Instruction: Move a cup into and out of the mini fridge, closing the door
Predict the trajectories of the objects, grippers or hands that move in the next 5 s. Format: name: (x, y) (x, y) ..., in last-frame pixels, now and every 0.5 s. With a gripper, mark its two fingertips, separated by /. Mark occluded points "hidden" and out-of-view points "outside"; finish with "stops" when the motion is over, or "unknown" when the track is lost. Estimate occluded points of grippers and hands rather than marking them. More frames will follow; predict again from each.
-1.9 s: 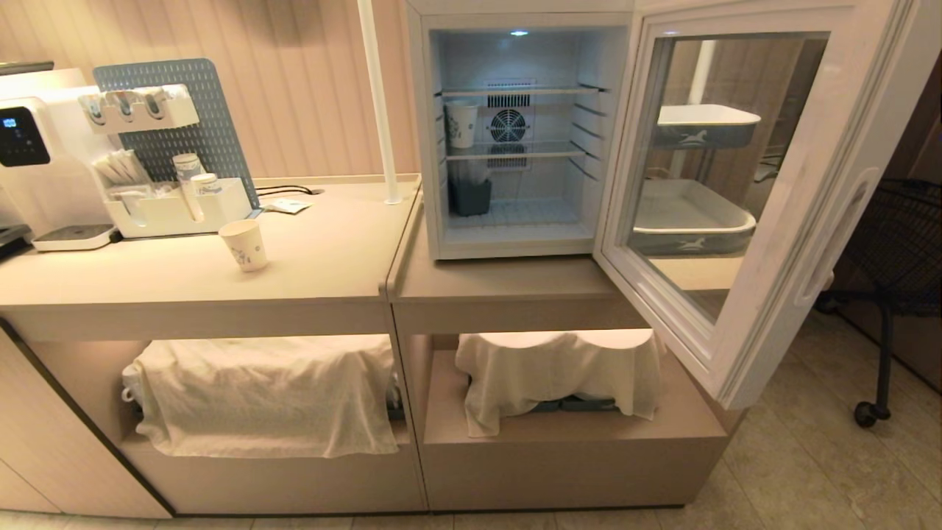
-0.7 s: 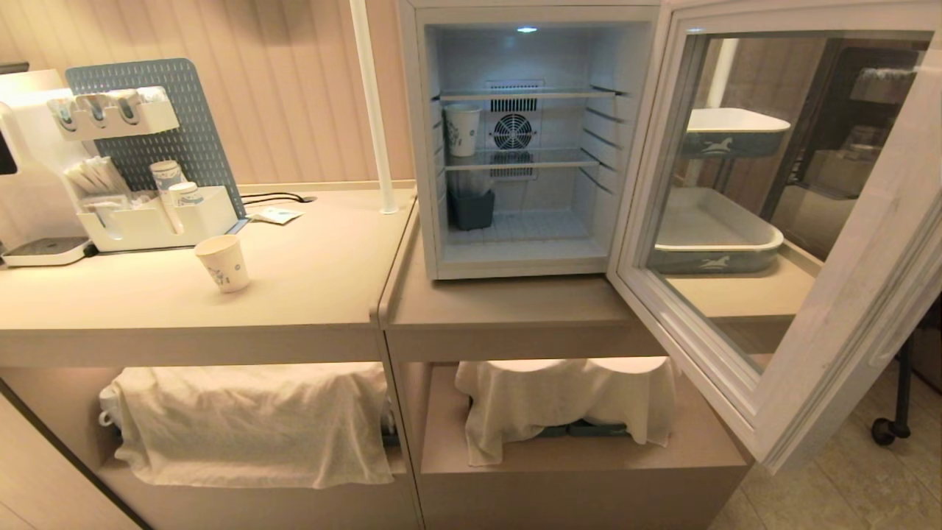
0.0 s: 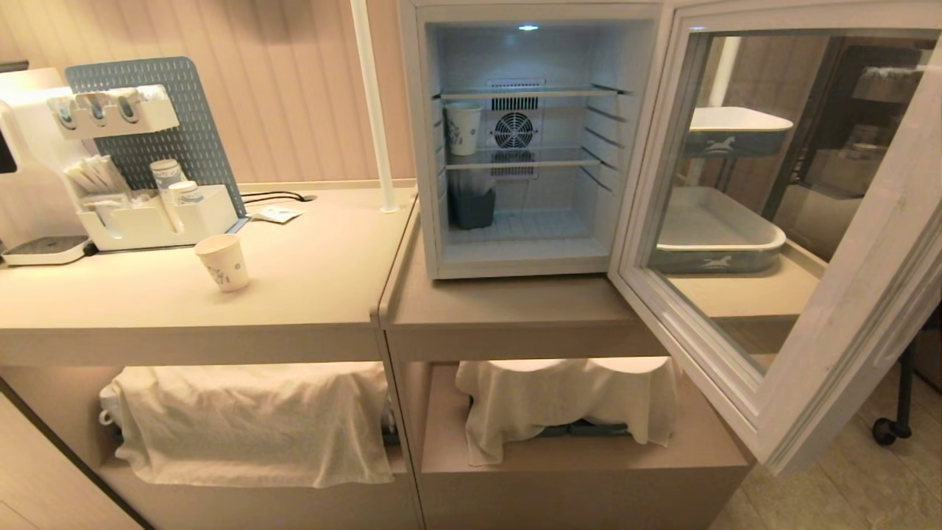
mini fridge glass door: (783, 199) (783, 199) (783, 199) (761, 198) (658, 184) (586, 167) (549, 154) (544, 147) stops
robot's right gripper: outside outside outside (860, 139)/(863, 139) (713, 110)/(715, 111) (648, 125)/(651, 126) (635, 148)/(637, 148) (611, 157)/(613, 157) (602, 164)/(604, 165) (626, 202)/(628, 202) (761, 294)/(763, 294)

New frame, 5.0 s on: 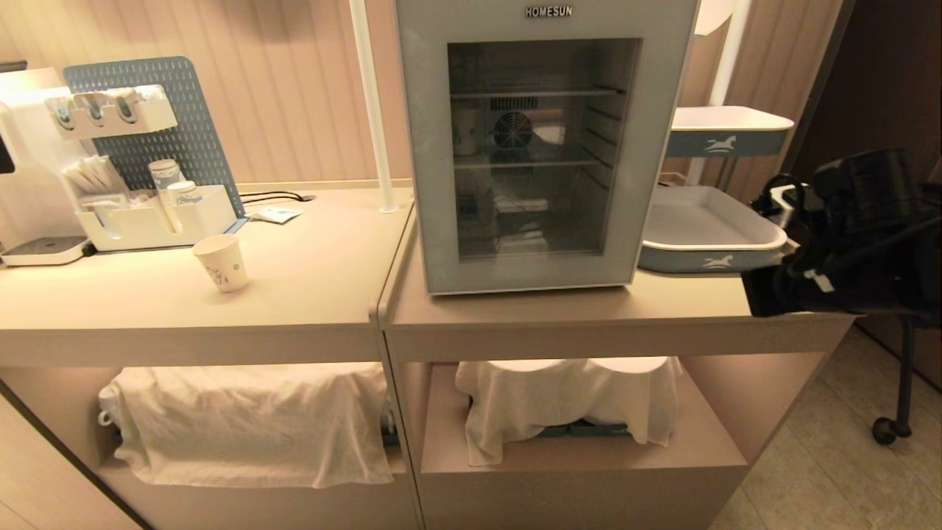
mini fridge glass door: (540, 143) (540, 143) (540, 143) (540, 143) (540, 143) (542, 145) (547, 150) (552, 156) stops
robot's left gripper: outside outside outside outside outside outside outside outside outside outside (13, 12)/(15, 8)
robot's right gripper: (761, 294)/(763, 294) (923, 423)/(926, 423) outside outside outside stops

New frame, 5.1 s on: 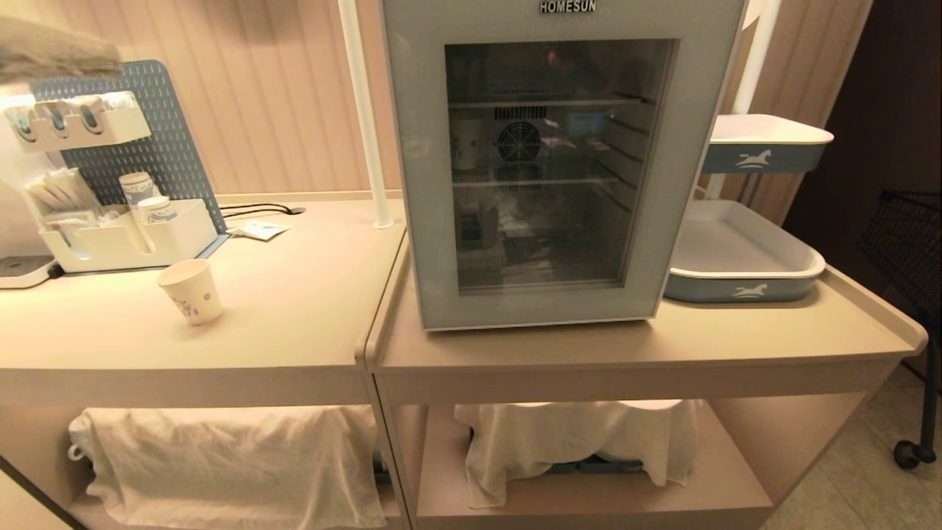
robot's left gripper: (115, 45)/(117, 42) (256, 141)/(258, 140) (320, 175)/(322, 174) (346, 170)/(348, 169) (352, 190)/(353, 189) (352, 189)/(369, 181) (365, 189)/(387, 183) (372, 197)/(394, 201) (353, 178)/(379, 193) (360, 166)/(388, 182) (379, 165)/(407, 181)

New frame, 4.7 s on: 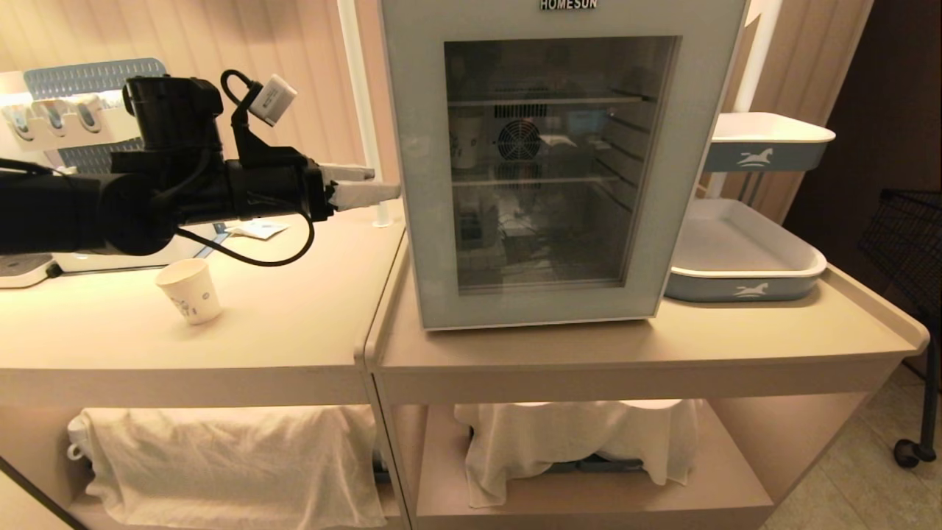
robot's left gripper: (369, 164)/(397, 181) (387, 160)/(415, 177) (395, 163)/(427, 180) (396, 167)/(428, 183) (403, 166)/(435, 182) (402, 165)/(437, 183) (403, 166)/(439, 176) (404, 174)/(439, 183) (391, 166)/(427, 183) stops

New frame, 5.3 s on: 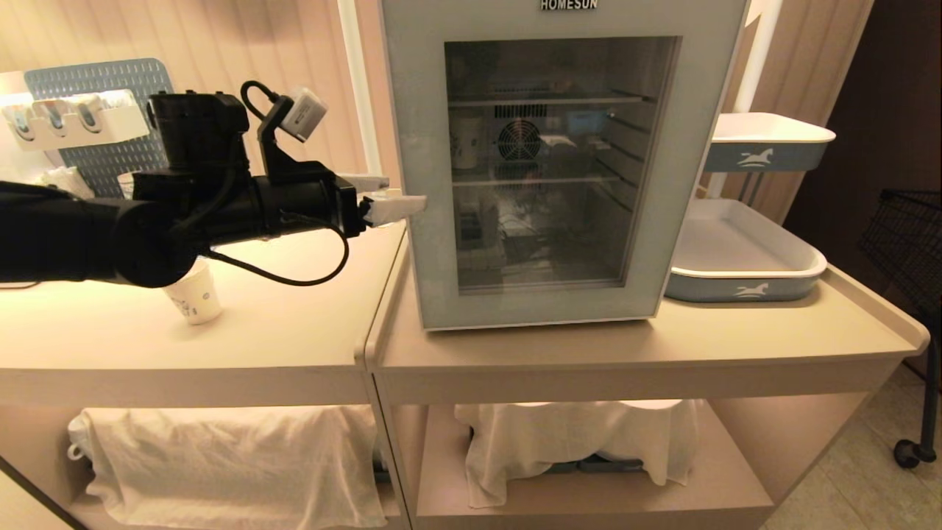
robot's left gripper: (384, 173)/(426, 193) (389, 179)/(429, 199) (397, 170)/(439, 187) (403, 163)/(445, 179) (407, 165)/(448, 179) (416, 160)/(457, 171) (421, 161)/(463, 171) (421, 162)/(463, 169) (418, 170)/(460, 177) (421, 171)/(465, 178) (412, 178)/(457, 189)

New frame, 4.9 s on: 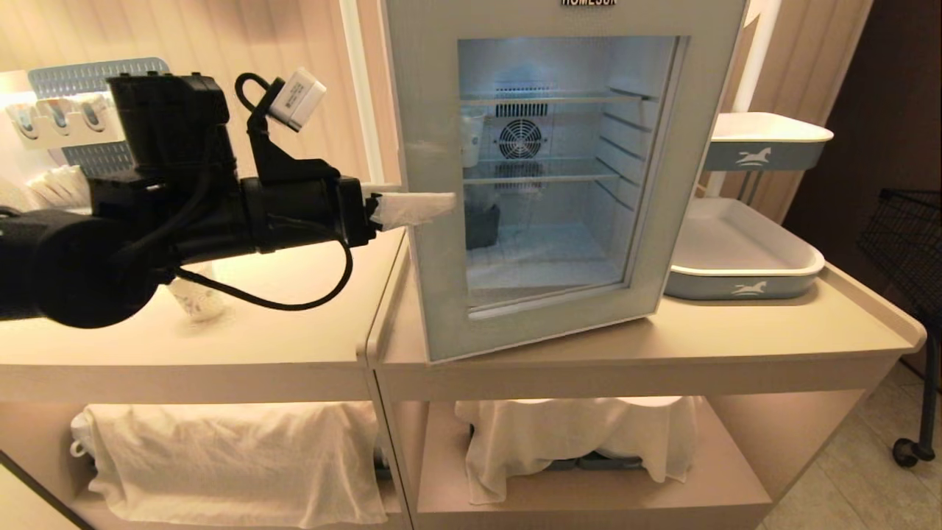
mini fridge glass door: (558, 166) (561, 172) (561, 172) (561, 172) (561, 172) (562, 174) (564, 176) (566, 178) (594, 199) (705, 230) (795, 243)
robot's left gripper: (415, 178)/(460, 189) (381, 198)/(423, 217) (317, 205)/(370, 216) (336, 204)/(349, 208) (369, 200)/(372, 201) (396, 206)/(398, 207) (411, 211)/(413, 212) (435, 214)/(437, 215) (500, 223)/(503, 225) (569, 230)/(573, 232) (561, 219)/(565, 221)

